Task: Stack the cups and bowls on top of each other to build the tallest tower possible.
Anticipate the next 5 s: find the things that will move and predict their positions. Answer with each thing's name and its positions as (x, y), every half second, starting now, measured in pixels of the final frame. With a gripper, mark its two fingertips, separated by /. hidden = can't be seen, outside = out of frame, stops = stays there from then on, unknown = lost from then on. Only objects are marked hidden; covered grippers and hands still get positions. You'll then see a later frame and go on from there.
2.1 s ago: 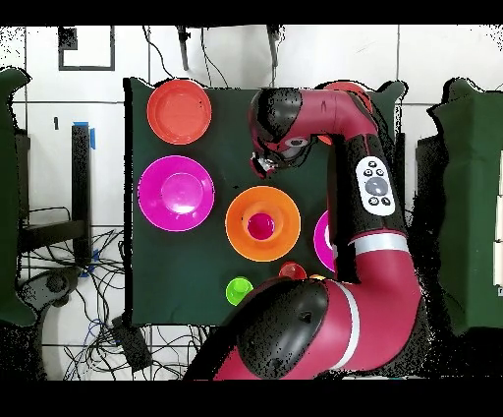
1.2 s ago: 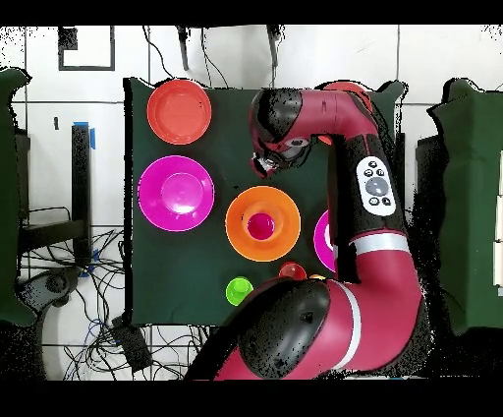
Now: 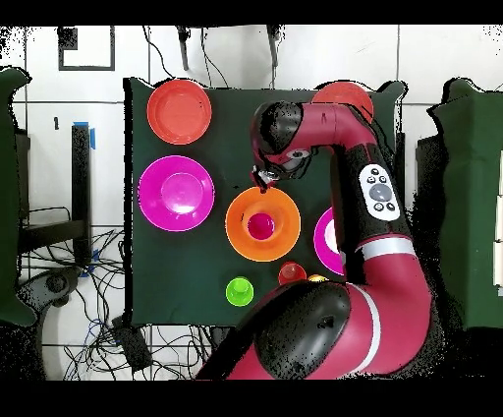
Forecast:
orange bowl: (263, 223) (263, 223) (263, 223) (263, 223) (264, 223) (263, 222) (258, 219) (257, 217) (257, 216) (251, 210) (251, 200)
small magenta cup: (261, 227) (261, 227) (261, 227) (261, 227) (261, 226) (260, 224) (246, 216) (248, 209) (242, 214) (237, 208) (237, 197)
gripper: (264, 191)/(276, 182) (264, 190)/(275, 181) (264, 190)/(275, 181) (265, 193)/(276, 184) (263, 193)/(274, 184) (258, 192)/(267, 184) (258, 186)/(258, 186) (259, 186)/(260, 185) (258, 184)/(258, 184) (254, 178)/(255, 178) (255, 168)/(256, 168)

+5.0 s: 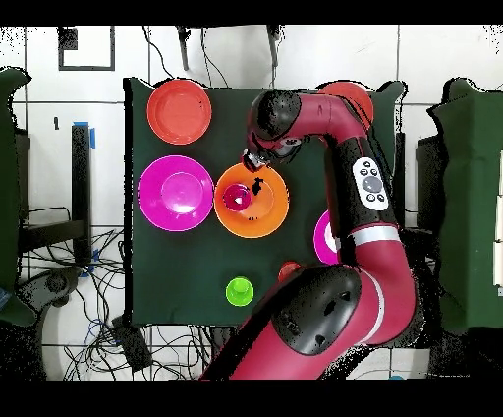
orange bowl: (251, 200) (253, 192) (255, 184) (258, 174) (263, 160) (265, 150) stops
small magenta cup: (237, 197) (239, 190) (241, 182) (244, 170) (249, 157) (251, 149) stops
gripper: (256, 168)/(256, 167) (257, 160)/(258, 160) (257, 151)/(257, 151) (263, 139)/(264, 139) (269, 127)/(269, 127) (265, 119)/(268, 115) (258, 120)/(265, 109) (260, 119)/(268, 108) (262, 114)/(270, 101) (257, 112)/(265, 99) (263, 102)/(278, 93)

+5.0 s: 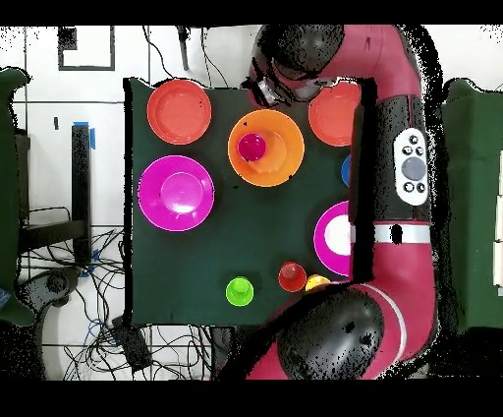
gripper: (263, 102)/(278, 93) (283, 85)/(300, 85) (284, 105)/(301, 107) (275, 130)/(291, 132) (266, 141)/(282, 143) (267, 142)/(282, 144) (265, 144)/(280, 146) (256, 149)/(271, 151) (248, 154)/(263, 156) (257, 153)/(258, 153) (259, 153)/(259, 153)

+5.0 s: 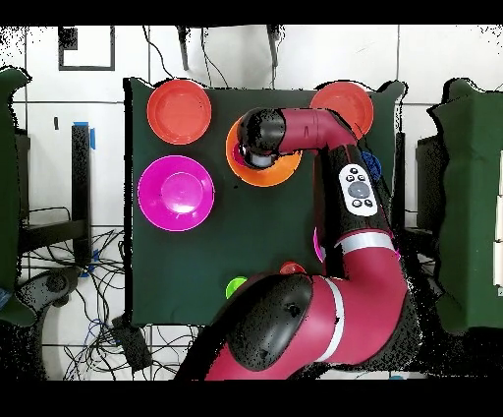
small magenta cup: (248, 152) (250, 151) (257, 146) (262, 145) (262, 144) (261, 141) stops
gripper: (259, 153)/(259, 153) (263, 153)/(263, 153) (269, 147)/(269, 147) (263, 146)/(277, 148) (263, 146)/(277, 148) (272, 143)/(272, 143) stops

